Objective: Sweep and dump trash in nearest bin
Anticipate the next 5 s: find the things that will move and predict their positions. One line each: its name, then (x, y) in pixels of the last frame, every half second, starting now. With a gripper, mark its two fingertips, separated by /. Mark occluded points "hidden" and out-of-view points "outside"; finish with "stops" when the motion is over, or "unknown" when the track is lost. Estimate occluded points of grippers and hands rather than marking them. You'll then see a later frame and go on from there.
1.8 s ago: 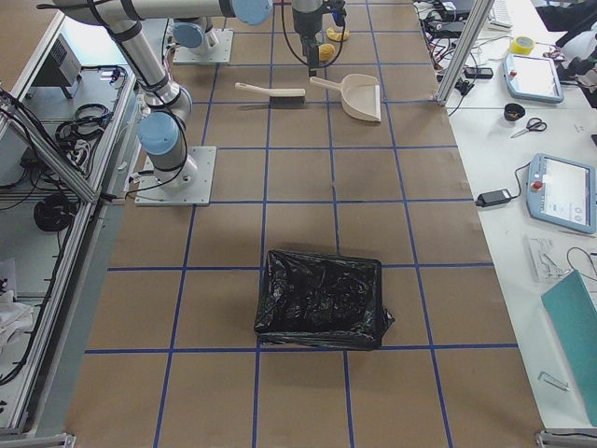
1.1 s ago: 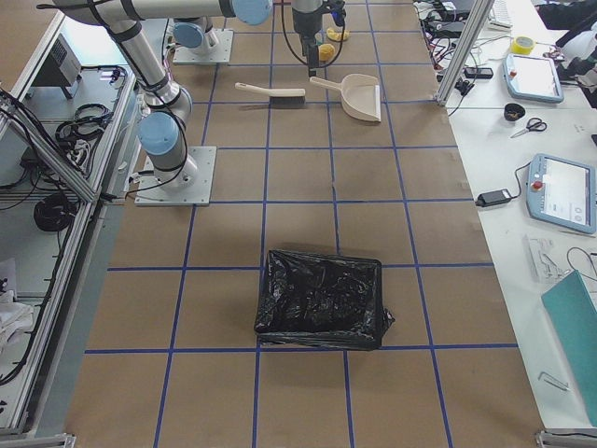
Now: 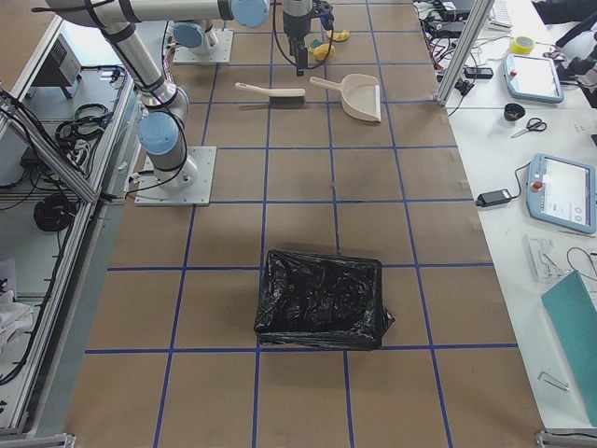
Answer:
cream hand brush with dark bristles: (277, 94) (277, 94) (277, 94) (277, 94) (277, 94) (277, 94) (277, 94) (277, 94) (277, 93) (286, 86) (298, 76)
beige dustpan: (357, 95) (357, 95) (357, 95) (357, 95) (357, 95) (357, 95) (358, 95) (360, 94) (362, 92) (359, 63) (355, 21)
robot's left gripper: outside outside outside (332, 9)/(332, 20) (336, 45)/(335, 57) (328, 73)/(325, 86) (321, 82)/(318, 93) (318, 83)/(316, 88) (330, 67)/(328, 71) (341, 23)/(338, 27) outside
robot's right gripper: (288, 56)/(294, 75) (267, 59)/(273, 75) (259, 68)/(263, 82) (252, 80)/(255, 94) (247, 84)/(249, 97) (245, 85)/(246, 97) (245, 87)/(245, 96) (245, 90)/(245, 94) (246, 90)/(246, 94) (254, 83)/(254, 86) (265, 71)/(264, 75)

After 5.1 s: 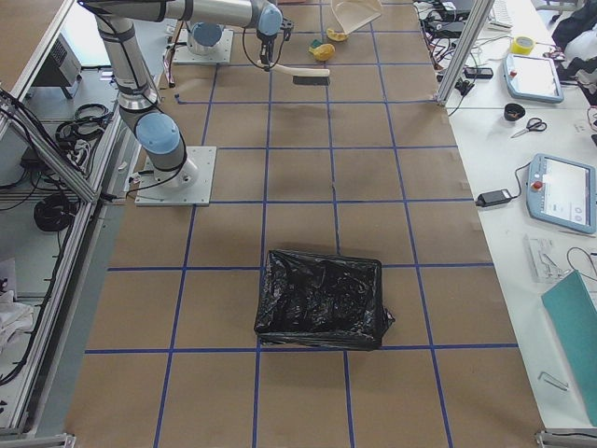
cream hand brush with dark bristles: (301, 74) (304, 65) (307, 57) (304, 51) (296, 47) (294, 45) (297, 45) (300, 45) (305, 41) (311, 36) (315, 31)
beige dustpan: (354, 11) (343, 11) (332, 10) (327, 11) stops
orange-yellow potato-like lump: (324, 52) (324, 52) (324, 52) (324, 52) (324, 52) (325, 52) (326, 51) (328, 50) (334, 46) (341, 41) (345, 37)
robot's right gripper: (268, 68)/(267, 72) (278, 54)/(276, 58) (280, 46)/(278, 49) (279, 40)/(276, 43) (273, 33)/(270, 36) (269, 30)/(265, 33) (270, 34)/(267, 37) (275, 33)/(272, 35) (282, 32)/(279, 35) (284, 30)/(282, 34) (286, 27)/(287, 32)

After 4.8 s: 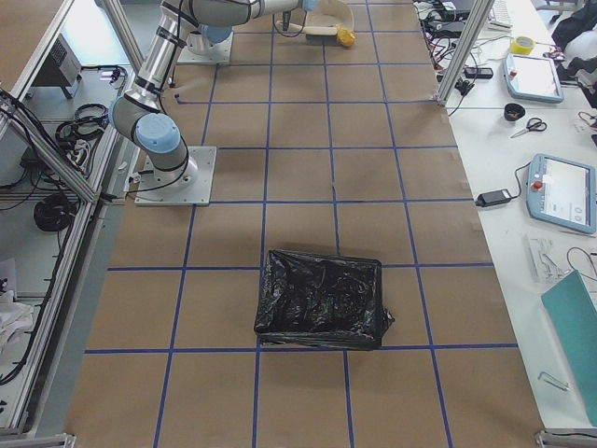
cream hand brush with dark bristles: (314, 33) (318, 27) (321, 22) (330, 26) (337, 33) (342, 40) (345, 44) (338, 35) (330, 25) stops
orange-yellow potato-like lump: (345, 37) (345, 37) (345, 37) (346, 38) (346, 38) (345, 36) (345, 33) (342, 26) (339, 18) (336, 15) (335, 14)
robot's right gripper: (286, 28)/(285, 32) (287, 27)/(289, 31) (289, 22)/(290, 27) (296, 19)/(296, 23) (314, 29)/(313, 34) (324, 40)/(324, 44) (316, 41)/(316, 46) (302, 34)/(302, 39) (296, 23)/(295, 27) stops

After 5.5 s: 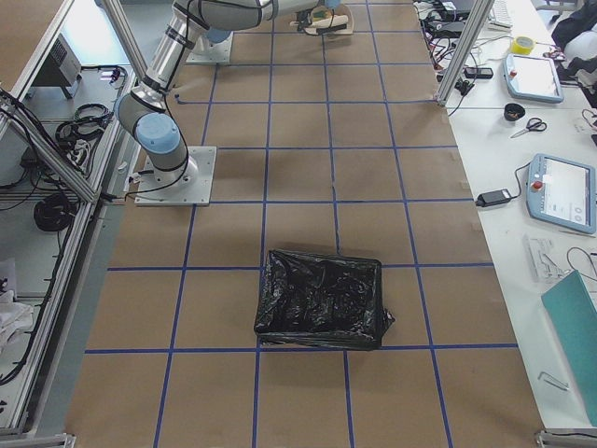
cream hand brush with dark bristles: (326, 24) (329, 25) (333, 26) (341, 40) (331, 55) (312, 72) (294, 89) (290, 91) stops
beige dustpan: (328, 18) (328, 18) (327, 19) (327, 20) (329, 22) (332, 23) (335, 25) (347, 14) (360, 1) hidden hidden
orange-yellow potato-like lump: (333, 13) (333, 14) (333, 15) (332, 24) (334, 28) (338, 30) (341, 32) (354, 17) (367, 0) hidden hidden
green and yellow sponge: (319, 14) (319, 14) (319, 15) hidden hidden hidden (321, 26) (331, 14) (343, 1) hidden hidden
robot's left gripper: outside outside outside outside (330, 3)/(323, 2) (329, 3)/(323, 3) (329, 3)/(323, 3) outside outside outside outside
robot's right gripper: (297, 27)/(299, 31) (298, 28)/(299, 32) (302, 28)/(303, 32) (312, 38)/(312, 42) (290, 59)/(290, 63) (270, 76)/(269, 80) (260, 84)/(260, 87) (257, 86)/(256, 89) stops

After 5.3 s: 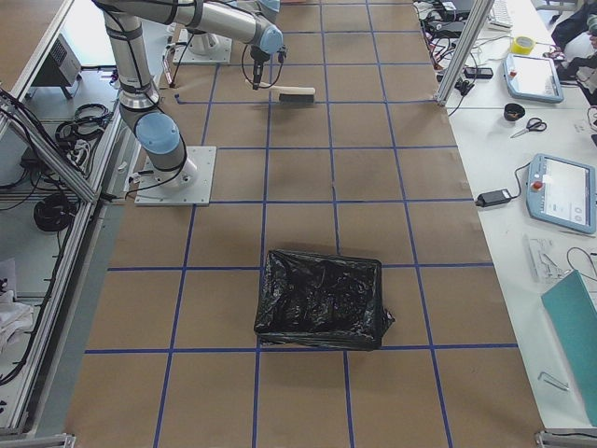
robot's right gripper: (255, 86)/(255, 90) (258, 84)/(258, 88) (261, 83)/(260, 87) (258, 86)/(258, 90) (257, 86)/(256, 90) (256, 88)/(256, 92) (257, 88)/(256, 92) (257, 88)/(257, 92) (257, 86)/(257, 94) (269, 78)/(270, 88) (295, 52)/(297, 65)

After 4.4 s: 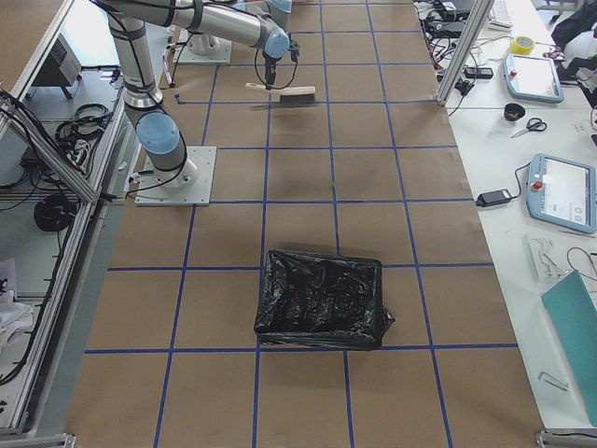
beige dustpan: hidden hidden (354, 0) (367, 17) (371, 36) (373, 60) (374, 77) (372, 85) (369, 92) (365, 93) (361, 91)
robot's left gripper: outside outside outside outside (344, 7)/(342, 10) (346, 31)/(345, 35) (348, 50)/(347, 54) (343, 64)/(343, 69) (340, 70)/(339, 74) (333, 72)/(333, 76) (326, 75)/(326, 80)
robot's right gripper: (265, 81)/(266, 91) (291, 56)/(293, 68) (311, 47)/(315, 62) (318, 52)/(324, 70) stops

